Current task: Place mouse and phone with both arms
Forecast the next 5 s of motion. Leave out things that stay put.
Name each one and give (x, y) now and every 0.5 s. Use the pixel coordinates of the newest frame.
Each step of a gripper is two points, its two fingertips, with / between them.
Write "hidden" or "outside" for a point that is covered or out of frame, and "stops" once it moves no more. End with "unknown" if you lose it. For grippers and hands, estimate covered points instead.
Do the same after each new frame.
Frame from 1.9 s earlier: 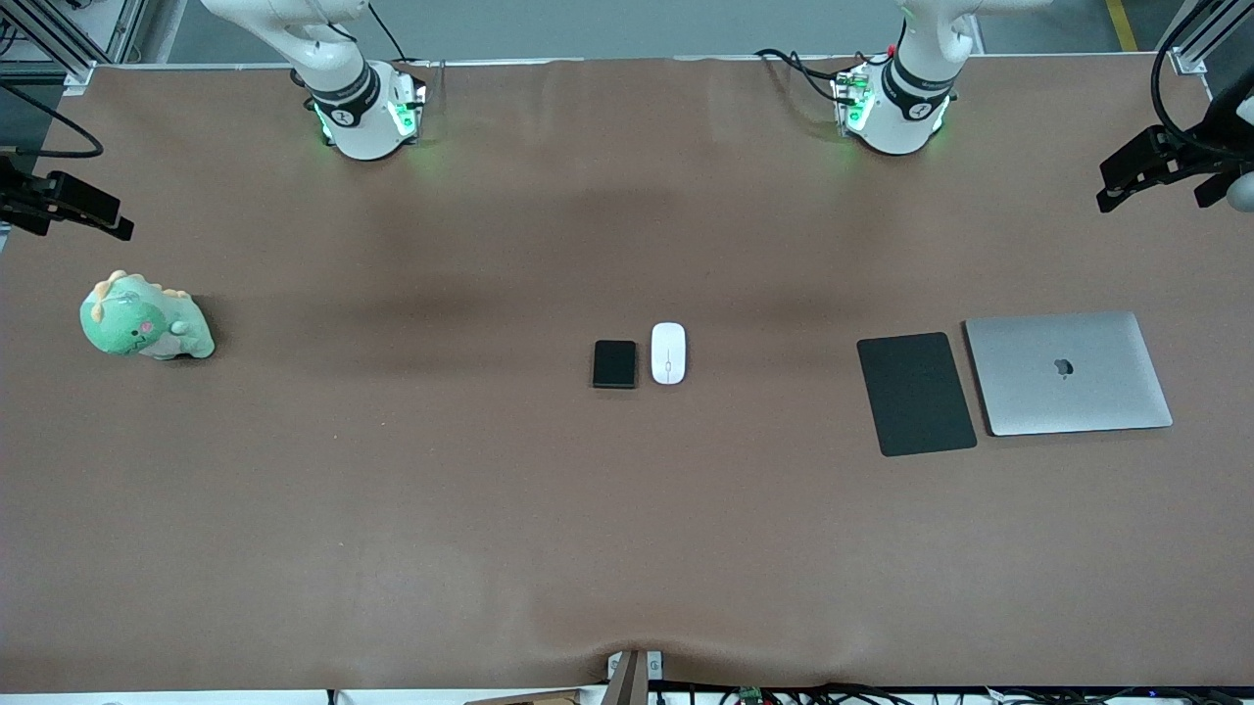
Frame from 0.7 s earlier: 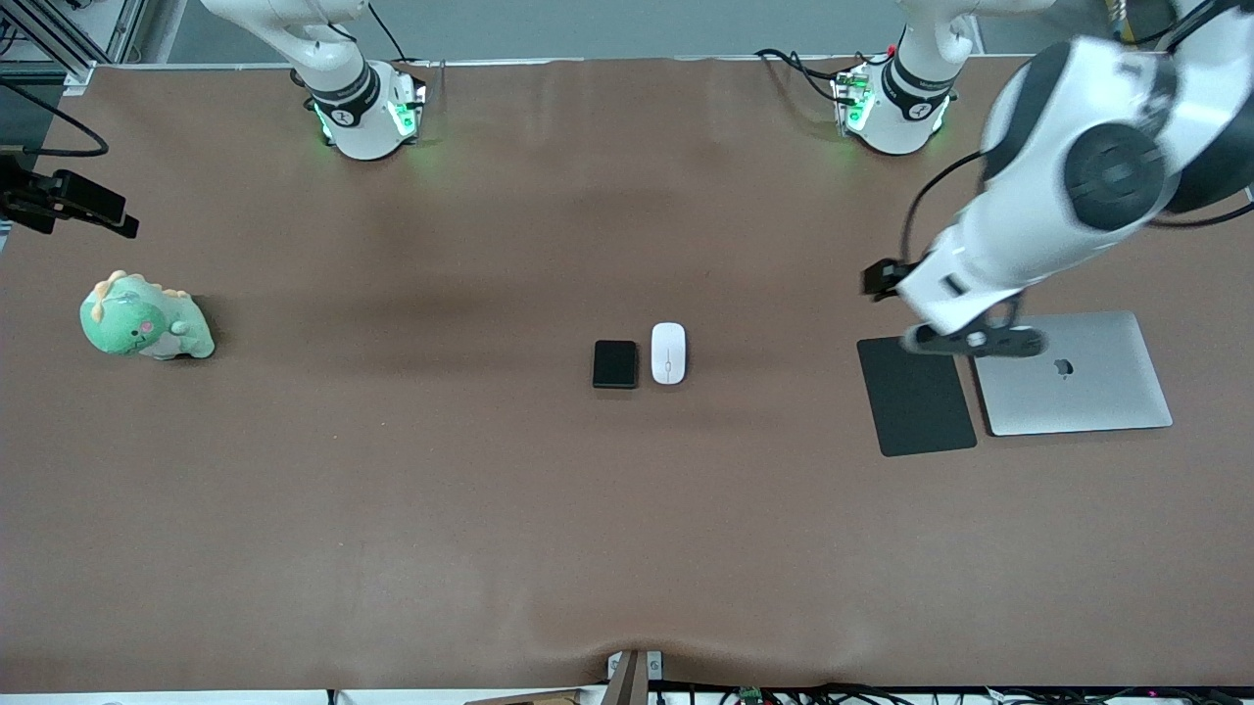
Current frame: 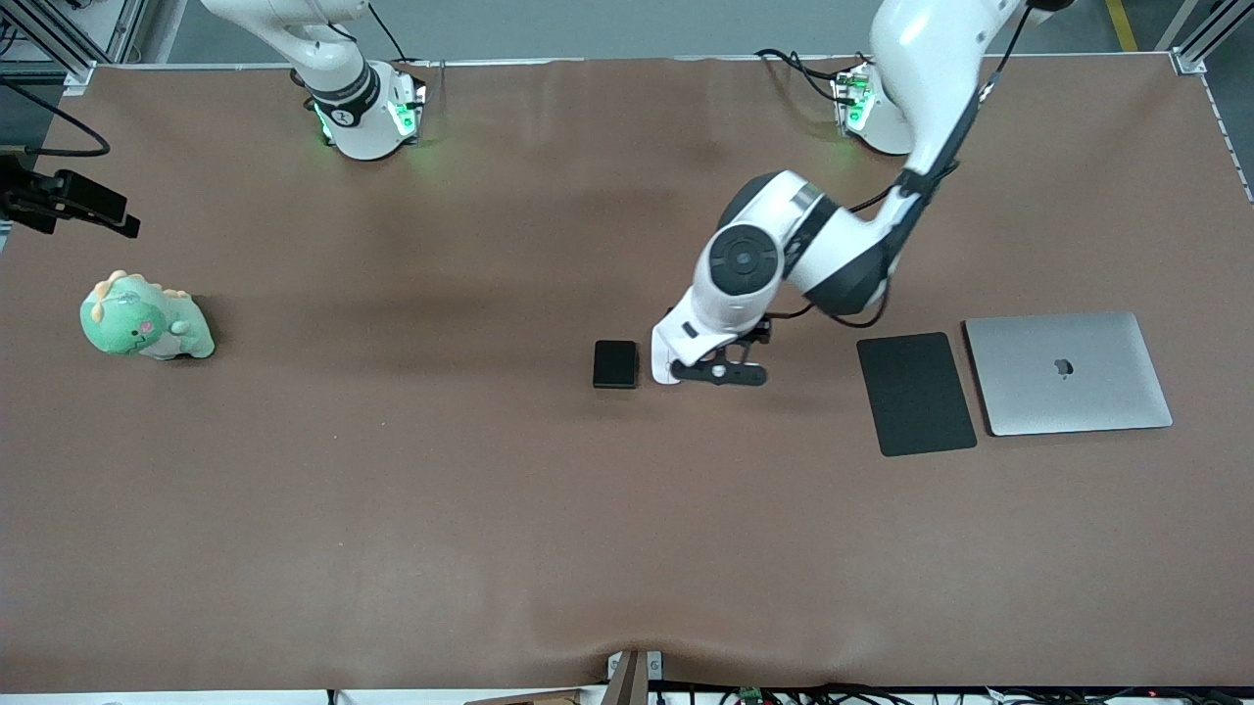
white computer mouse: (668, 352) hidden hidden hidden hidden hidden hidden hidden (923, 392) stops
robot's left gripper: (683, 337)/(739, 341) (641, 348)/(692, 353) (645, 349)/(694, 353) (651, 348)/(687, 350) (692, 362)/(726, 362) (833, 399)/(873, 399) (914, 394)/(952, 395) (922, 387)/(958, 388) (911, 385)/(945, 386) (903, 389)/(946, 391) (953, 394)/(1016, 394)
robot's right gripper: (58, 226)/(135, 230) (106, 229)/(183, 230) (213, 270)/(287, 270) (321, 328)/(389, 326) (405, 369)/(464, 368) (538, 372)/(591, 374) (584, 374)/(635, 373) (596, 371)/(646, 368) (592, 376)/(642, 373) (588, 377)/(638, 376) (592, 381)/(633, 382)

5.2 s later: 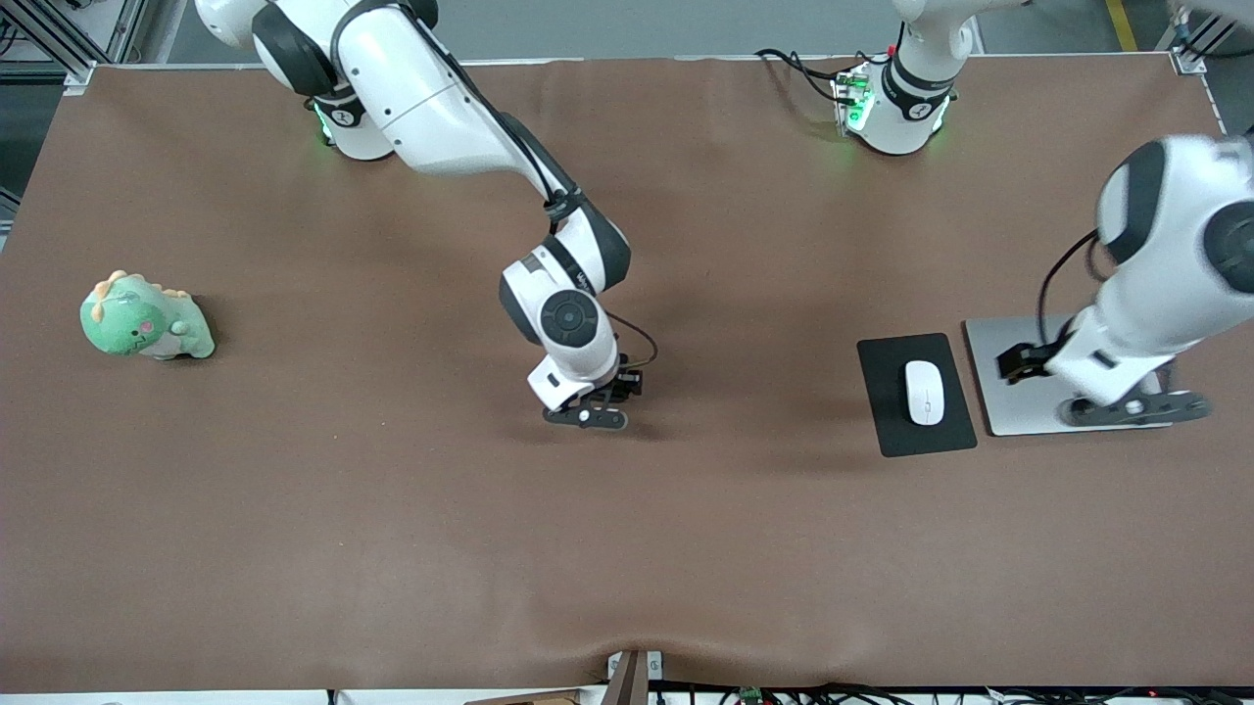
black folded phone: hidden (469, 407) (316, 380) (283, 372) (250, 364) stops
robot's left gripper: (1011, 379)/(1084, 374) (1084, 309)/(1176, 299) (1086, 235)/(1180, 230) (1092, 219)/(1183, 216) (1090, 222)/(1181, 219) stops
robot's right gripper: (583, 389)/(624, 393) (443, 424)/(489, 432) (283, 398)/(327, 400) (217, 388)/(259, 391) (215, 373)/(254, 377) (225, 382)/(263, 384) (219, 381)/(262, 383) (197, 400)/(249, 397) (150, 364)/(216, 361) (93, 270)/(169, 268) (61, 246)/(140, 246)

